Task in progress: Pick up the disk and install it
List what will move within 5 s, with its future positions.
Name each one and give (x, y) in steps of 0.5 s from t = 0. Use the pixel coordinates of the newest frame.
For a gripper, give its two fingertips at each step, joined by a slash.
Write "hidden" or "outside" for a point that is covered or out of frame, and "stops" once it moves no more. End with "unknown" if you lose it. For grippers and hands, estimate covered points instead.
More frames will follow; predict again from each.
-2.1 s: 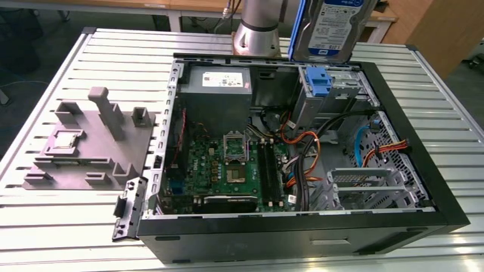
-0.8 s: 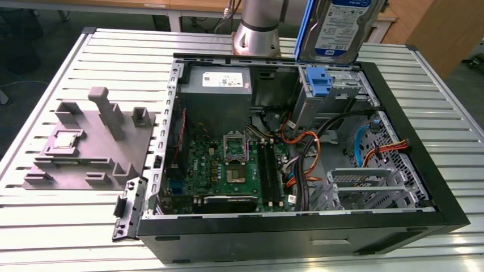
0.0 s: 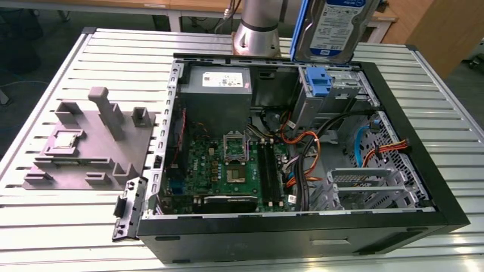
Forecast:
hard drive in blue caddy: (334, 17) (334, 17) (333, 17) (330, 17) (324, 17) (322, 17) (321, 17) (321, 17) (317, 17) (314, 19) (311, 23)
gripper: outside outside outside outside outside outside outside outside outside (305, 1)/outside (299, 3)/outside

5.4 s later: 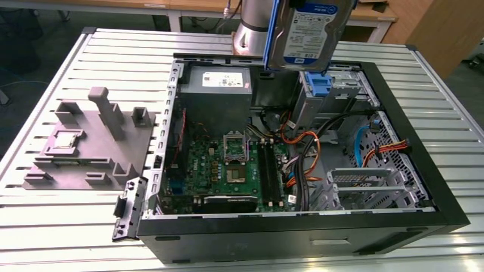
hard drive in blue caddy: (309, 26) (309, 28) (309, 30) (310, 31) (310, 32) (311, 33) (311, 34) (312, 34) (313, 34) (313, 35) (315, 39)
gripper: (297, 5)/outside (296, 8)/outside (296, 10)/(293, 1) (297, 11)/(294, 1) (297, 12)/(294, 2) (298, 13)/(294, 3) (298, 14)/(295, 4) (298, 15)/(295, 4) (298, 15)/(295, 5) (298, 15)/(295, 5) (300, 20)/(296, 9)

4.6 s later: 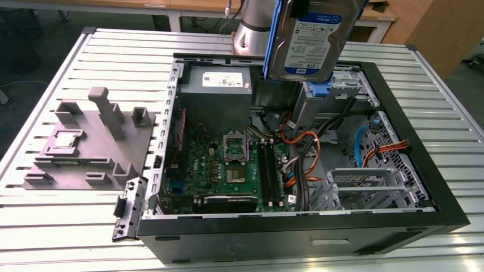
hard drive in blue caddy: (313, 35) (315, 40) (317, 45) (318, 47) (318, 47) (319, 49) (320, 51) (321, 54) (321, 56) stops
gripper: (298, 15)/(295, 5) (300, 21)/(297, 11) (302, 27)/(299, 16) (303, 28)/(299, 17) (303, 29)/(299, 17) (303, 29)/(299, 17) (304, 32)/(300, 20) (306, 38)/(302, 26) (306, 40)/(302, 28) stops

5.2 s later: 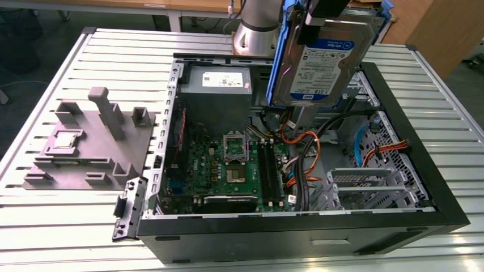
hard drive in blue caddy: (323, 59) (324, 61) (326, 64) (328, 71) (331, 80) (336, 87) (342, 91) (347, 99) (353, 106) (356, 113) (362, 119)
gripper: (307, 42)/(303, 29) (307, 43)/(303, 30) (308, 46)/(304, 33) (311, 55)/(306, 41) (314, 67)/(309, 52) (322, 71)/(316, 56) (325, 78)/(319, 63) (328, 90)/(322, 73) (336, 94)/(330, 77) (340, 102)/(333, 84) (346, 110)/(339, 92)

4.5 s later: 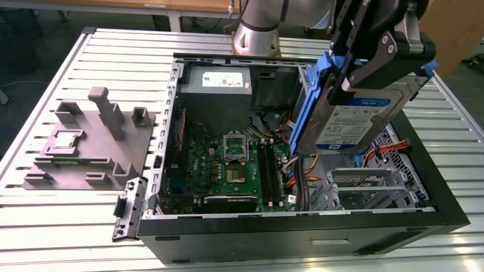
hard drive in blue caddy: (356, 113) (362, 119) (369, 123) (376, 125) (376, 125) (376, 125) (381, 126) (385, 128) (389, 130) (393, 132) (398, 137)
gripper: (340, 102)/(333, 84) (346, 110)/(339, 92) (358, 114)/(350, 96) (362, 116)/(354, 98) (362, 116)/(355, 98) (363, 116)/(355, 98) (366, 117)/(358, 99) (370, 118)/(362, 99) (375, 120)/(366, 102) (382, 124)/(373, 106) (388, 130)/(379, 112)

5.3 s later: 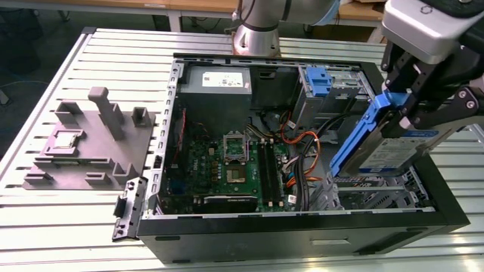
hard drive in blue caddy: (402, 140) (401, 145) (400, 148) (399, 150) (398, 152) (398, 153) (398, 153) (389, 162) (377, 173) (366, 184) (357, 193)
gripper: (393, 134)/(384, 115) (394, 139)/(385, 121) (393, 143)/(384, 124) (392, 144)/(383, 126) (391, 146)/(382, 127) (390, 146)/(382, 127) (390, 146)/(382, 127) (391, 147)/(381, 126) (392, 153)/(379, 126) (388, 158)/(378, 136) (381, 157)/(378, 150)

